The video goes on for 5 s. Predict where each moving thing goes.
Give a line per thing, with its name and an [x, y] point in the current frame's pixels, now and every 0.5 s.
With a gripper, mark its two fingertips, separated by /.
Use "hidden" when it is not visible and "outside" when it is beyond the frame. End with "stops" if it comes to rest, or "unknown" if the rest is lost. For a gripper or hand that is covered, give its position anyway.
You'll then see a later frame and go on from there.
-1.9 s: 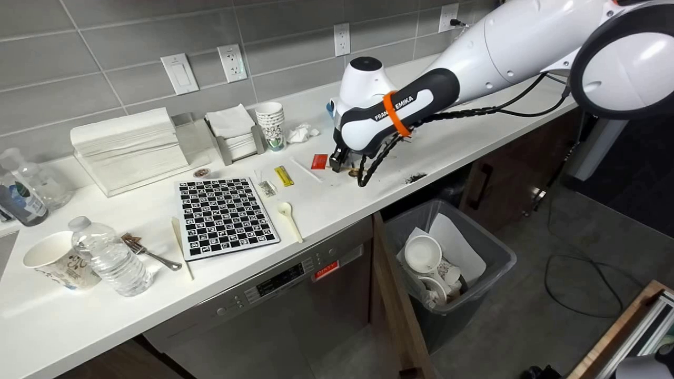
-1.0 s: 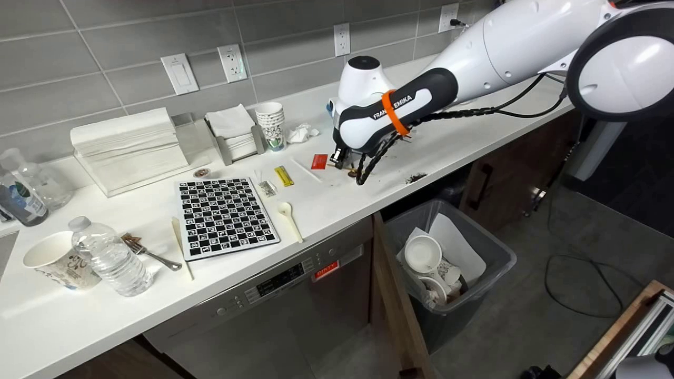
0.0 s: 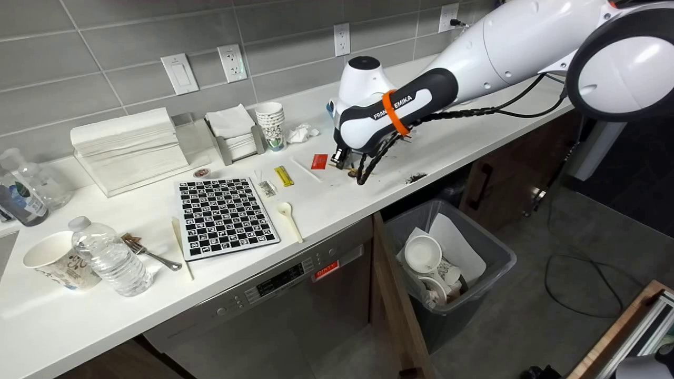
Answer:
gripper: [339, 167]/[339, 167] [341, 167]/[341, 167] [342, 167]/[342, 168] [345, 164]/[340, 172] [347, 147]/[335, 165] [357, 145]/[337, 157] [361, 156]/[337, 163] [359, 158]/[334, 161] [353, 161]/[342, 162] stops

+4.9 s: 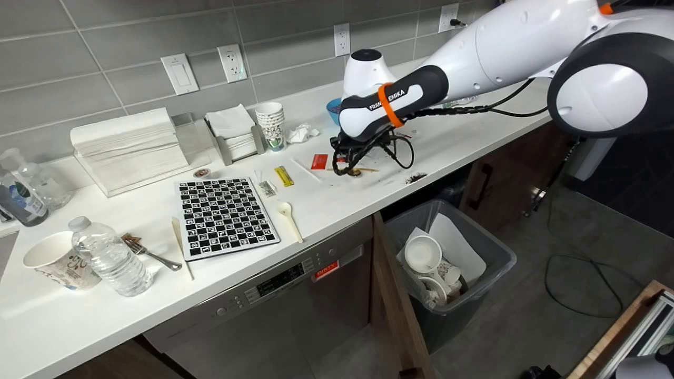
metal spoon: [353, 162] [351, 159] [352, 158] [357, 159] [362, 160] [366, 159] [366, 157] [377, 158] [387, 159] [395, 158] [401, 147]
wooden stir stick: [354, 169] [353, 168] [355, 167] [359, 168] [361, 168] [364, 168] [364, 166] [378, 168] [391, 170] [399, 169] [416, 161]
gripper: [349, 160]/[346, 160] [347, 157]/[344, 158] [348, 157]/[345, 157] [355, 157]/[352, 158] [360, 156]/[356, 157] [362, 156]/[359, 157] [362, 154]/[358, 154] [370, 149]/[366, 150] [385, 158]/[382, 158] [394, 155]/[390, 155] [400, 144]/[397, 144]

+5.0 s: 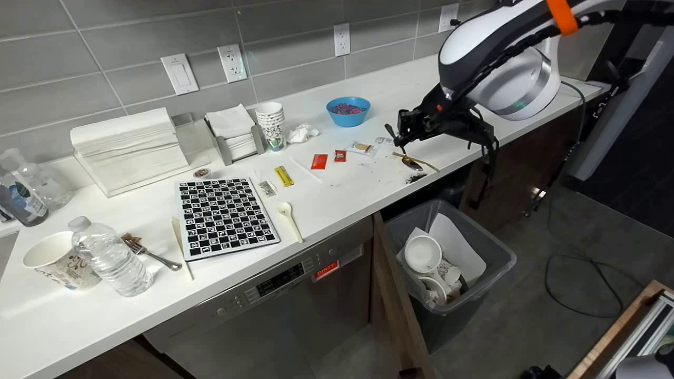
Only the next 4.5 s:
metal spoon: [401, 147] [417, 146] [423, 148] [432, 158] [419, 138] [423, 144] [432, 146] [436, 155] stops
wooden stir stick: [416, 161] [433, 284] stops
gripper: [400, 144]/[397, 144] [415, 145]/[412, 144] [422, 147]/[419, 146] [432, 161]/[429, 161] [419, 141]/[415, 141] [423, 149]/[420, 148] [433, 150]/[429, 149] [439, 156]/[436, 155] [442, 152]/[428, 146] [453, 143]/[425, 136]

